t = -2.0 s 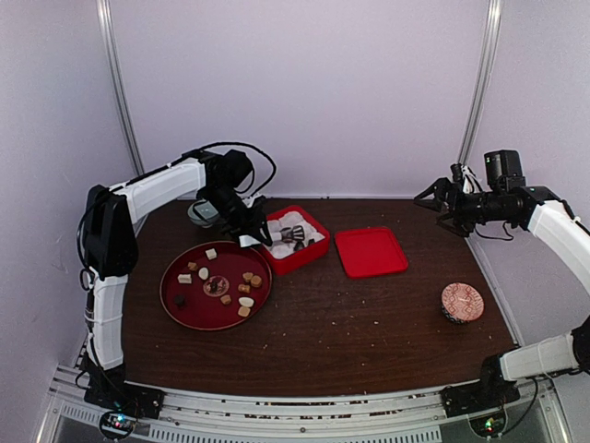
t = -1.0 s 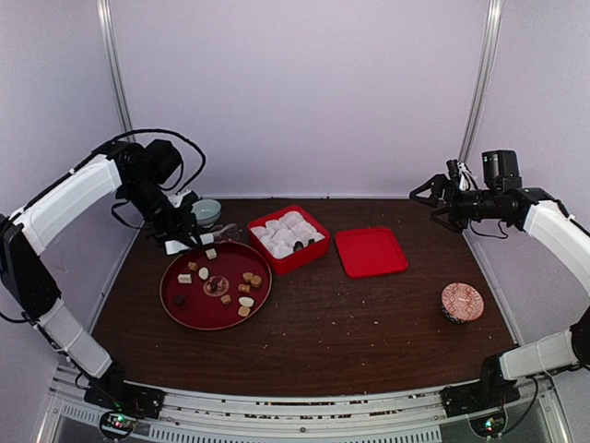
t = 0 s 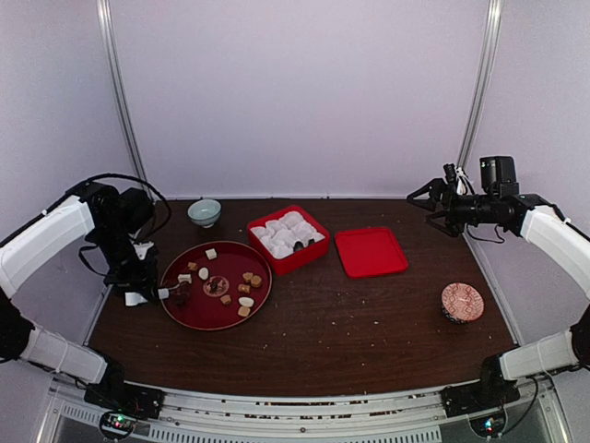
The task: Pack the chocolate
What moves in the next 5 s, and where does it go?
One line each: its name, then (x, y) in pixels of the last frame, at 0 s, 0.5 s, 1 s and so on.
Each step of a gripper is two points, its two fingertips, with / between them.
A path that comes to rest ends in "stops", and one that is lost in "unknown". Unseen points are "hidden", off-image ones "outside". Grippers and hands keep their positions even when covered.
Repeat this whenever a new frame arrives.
white-handled metal tongs: (157, 294) (160, 280) (164, 266) (187, 241) (252, 216) (260, 238) (261, 241) (252, 238) (201, 239) (184, 269) (185, 274)
dark chocolate piece: (179, 300) (183, 282) (186, 264) (210, 236) (274, 211) (281, 237) (282, 244) (283, 253) stops
robot's left gripper: (143, 305)/(158, 304) (147, 308)/(162, 308) (151, 302)/(161, 302) (175, 245)/(184, 244) (245, 229)/(253, 228) (248, 250)/(256, 249) (250, 252)/(258, 251) (244, 249)/(254, 248) (186, 251)/(198, 249) (170, 280)/(184, 279) (174, 284)/(186, 284)

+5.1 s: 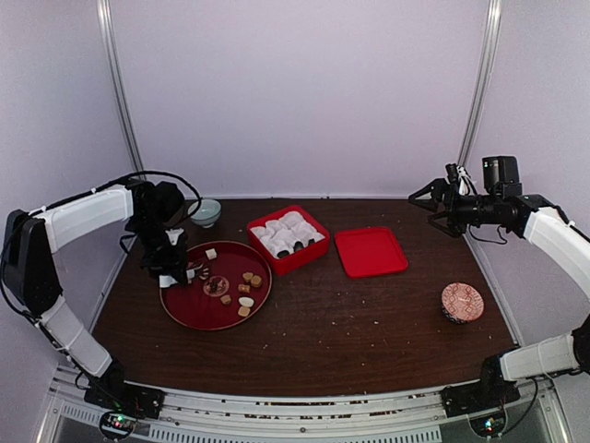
white-handled metal tongs: (185, 275) (208, 248) (234, 216) (267, 223) (280, 223) (274, 225) (237, 232) (198, 259) (201, 256) (204, 256) (208, 254)
oval white chocolate: (204, 273) (229, 243) (258, 208) (290, 217) (302, 219) (307, 229) stops
robot's left gripper: (175, 285)/(185, 284) (178, 271)/(188, 270) (217, 227)/(226, 226) (257, 228)/(265, 227) (270, 235)/(278, 234) (270, 236)/(281, 235) (219, 244)/(231, 242) (189, 271)/(202, 268) (190, 263)/(205, 260) (198, 265)/(211, 261) (202, 267)/(212, 265)
robot's right gripper: (409, 199)/(426, 220) (411, 208)/(430, 227) (410, 214)/(430, 230) (409, 212)/(428, 229) (408, 211)/(427, 229) (408, 211)/(427, 228) (407, 215)/(426, 230) (405, 217)/(424, 233) (407, 218)/(426, 232) stops

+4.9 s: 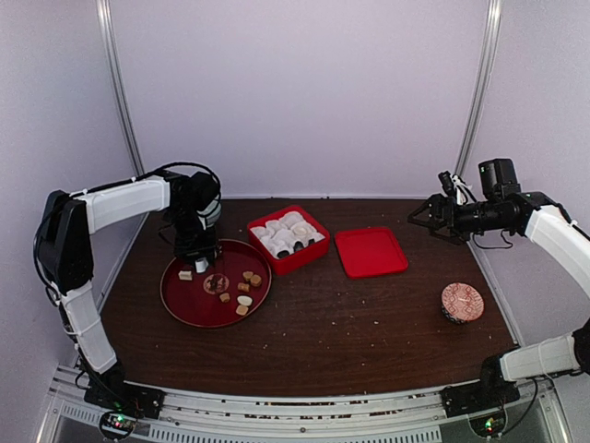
white-handled metal tongs: (207, 258) (211, 228) (247, 217) (263, 229) (267, 233) (264, 227) (214, 233) (170, 264) (168, 276) (172, 268) (178, 237)
square white chocolate: (217, 252) (227, 219) (268, 207) (284, 224) (287, 229) (288, 235) stops
rectangular white chocolate: (185, 275) (185, 275) (185, 275) (185, 275) (185, 275) (185, 275) (185, 275) (185, 275) (185, 275) (189, 264) (197, 231)
robot's left gripper: (202, 268)/(213, 265) (197, 247)/(207, 245) (243, 225)/(252, 224) (252, 238)/(260, 237) (255, 243)/(264, 243) (253, 238)/(265, 237) (200, 237)/(213, 236) (155, 281)/(171, 278) (154, 287)/(170, 285) (160, 288)/(172, 288) (165, 252)/(176, 251)
robot's right gripper: (409, 219)/(428, 232) (409, 219)/(429, 231) (410, 212)/(429, 224) (409, 211)/(428, 224) (408, 211)/(427, 225) (408, 211)/(426, 225) (406, 205)/(423, 220) stops

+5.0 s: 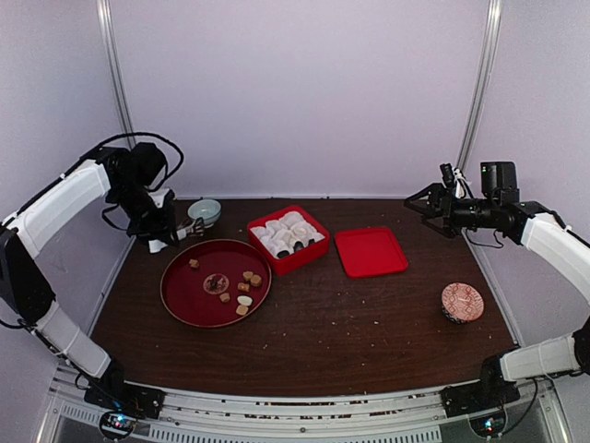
white-handled metal tongs: (178, 234) (225, 217) (252, 228) (253, 231) (253, 233) (248, 229) (225, 246) (212, 274) (216, 278) (221, 280) (220, 266)
rectangular white chocolate: (197, 228) (245, 211) (274, 224) (275, 227) (275, 230) (277, 243) stops
square light brown chocolate: (248, 275) (248, 275) (248, 275) (248, 275) (248, 275) (248, 275) (248, 275) (248, 275) (248, 275) (247, 273) (246, 257)
robot's left gripper: (167, 247)/(178, 246) (216, 229)/(226, 229) (238, 238)/(248, 238) (240, 244)/(250, 244) (238, 245)/(250, 246) (235, 237)/(248, 239) (201, 258)/(214, 261) (196, 281)/(208, 284) (200, 287)/(211, 290) (206, 287)/(217, 290) (206, 285)/(215, 287)

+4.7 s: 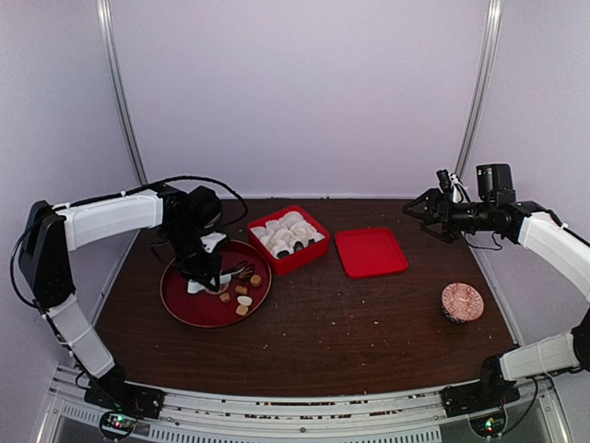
white-handled metal tongs: (221, 279) (219, 260) (230, 236) (242, 222) (240, 226) (239, 226) (238, 228) (220, 254) (221, 276) (225, 285) (224, 287)
square light brown chocolate: (247, 271) (246, 250) (254, 228) (262, 215) (260, 220) (259, 221) hidden hidden hidden hidden hidden
robot's left gripper: (208, 287)/(217, 290) (202, 279)/(211, 281) (219, 228)/(228, 229) (231, 232)/(240, 233) (228, 237)/(237, 237) (226, 237)/(236, 237) (227, 234)/(237, 235) (203, 257)/(213, 259) (206, 288)/(216, 292) (209, 292)/(219, 297) (209, 295)/(217, 298)

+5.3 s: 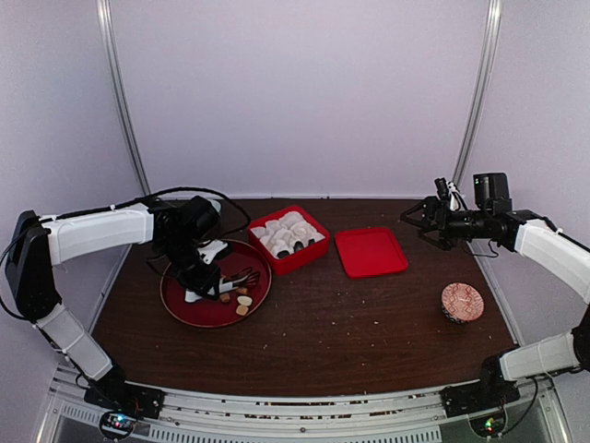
white-handled metal tongs: (223, 287) (229, 256) (247, 228) (254, 219) (255, 221) (256, 221) (255, 220) (221, 234) (198, 272) (190, 298) (192, 301)
rounded light brown chocolate: (252, 279) (257, 247) (267, 218) (271, 211) (272, 214) (274, 220) (277, 226) stops
robot's left gripper: (208, 294)/(217, 298) (212, 265)/(221, 268) (235, 230)/(244, 232) (242, 228)/(250, 230) (243, 230)/(252, 232) (243, 232)/(253, 234) (241, 229)/(252, 231) (205, 246)/(216, 248) (178, 287)/(189, 290) (172, 308)/(182, 312) (179, 308)/(189, 311)

